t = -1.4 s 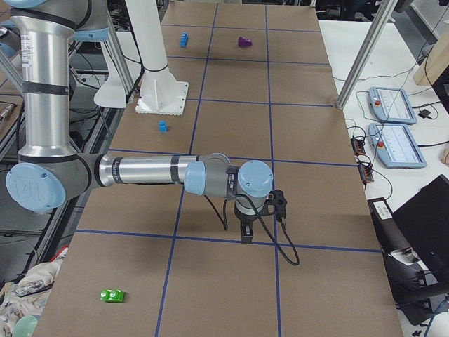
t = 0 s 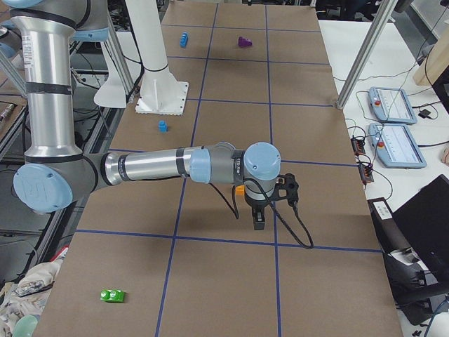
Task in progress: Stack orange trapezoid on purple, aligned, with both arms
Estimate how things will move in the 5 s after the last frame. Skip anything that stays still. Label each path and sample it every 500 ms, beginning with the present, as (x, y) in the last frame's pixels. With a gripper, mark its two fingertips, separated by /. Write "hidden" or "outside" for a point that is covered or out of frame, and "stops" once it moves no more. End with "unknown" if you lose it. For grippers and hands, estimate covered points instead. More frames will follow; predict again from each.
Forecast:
purple trapezoid block: (244, 42) (244, 42) (244, 42) (245, 42) (246, 43) (248, 48) (252, 63) (255, 77) (256, 86) (256, 92) (255, 98)
robot's left gripper: (251, 4)/(249, 9) (245, 22)/(247, 28) (243, 35)/(244, 42) (241, 41)/(242, 48) (239, 44)/(240, 47) (246, 49)/(246, 52) (251, 68)/(250, 71) (254, 89)/(252, 93) (254, 99)/(252, 103) (254, 99)/(251, 105) (265, 88)/(261, 97)
robot's right gripper: (255, 197)/(258, 223) (256, 196)/(259, 222) (256, 194)/(259, 220) (256, 193)/(259, 219) (257, 192)/(260, 218) (256, 193)/(259, 219) (255, 194)/(257, 219) (253, 196)/(256, 221) (254, 196)/(256, 221) (255, 194)/(257, 219) (255, 184)/(258, 207)

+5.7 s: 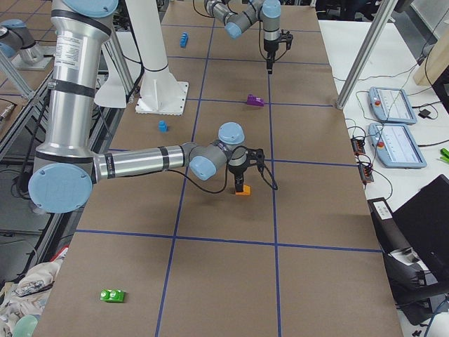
orange trapezoid block: (243, 190) (243, 189) (243, 189) (246, 184) (251, 170) (255, 136) (259, 102) (259, 92) stops
robot's left gripper: (273, 64)/(270, 74) (271, 58)/(268, 68) (271, 58)/(268, 68) (271, 57)/(268, 67) (271, 50)/(268, 60) (272, 35)/(268, 45) (269, 24)/(265, 33) (265, 19)/(261, 28) stops
robot's right gripper: (241, 173)/(241, 191) (238, 176)/(239, 193) (238, 181)/(239, 195) (239, 184)/(240, 190) (253, 160)/(253, 166) (266, 119)/(266, 124) (259, 93)/(258, 98) (252, 90)/(251, 94) stops

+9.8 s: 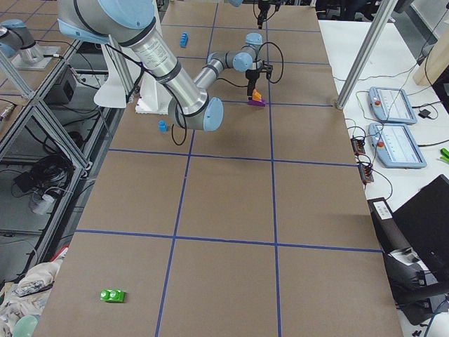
robot's left gripper: (264, 20)/(260, 29) (265, 19)/(260, 28) (266, 6)/(260, 13) outside outside outside outside outside stops
robot's right gripper: (253, 90)/(250, 100) (264, 82)/(262, 93) (277, 101)/(277, 115) (280, 149)/(283, 167) (273, 179)/(272, 200) (261, 202)/(261, 227) (255, 211)/(256, 237) (251, 215)/(251, 242) (253, 219)/(255, 245) (253, 222)/(255, 248) (252, 224)/(253, 250)

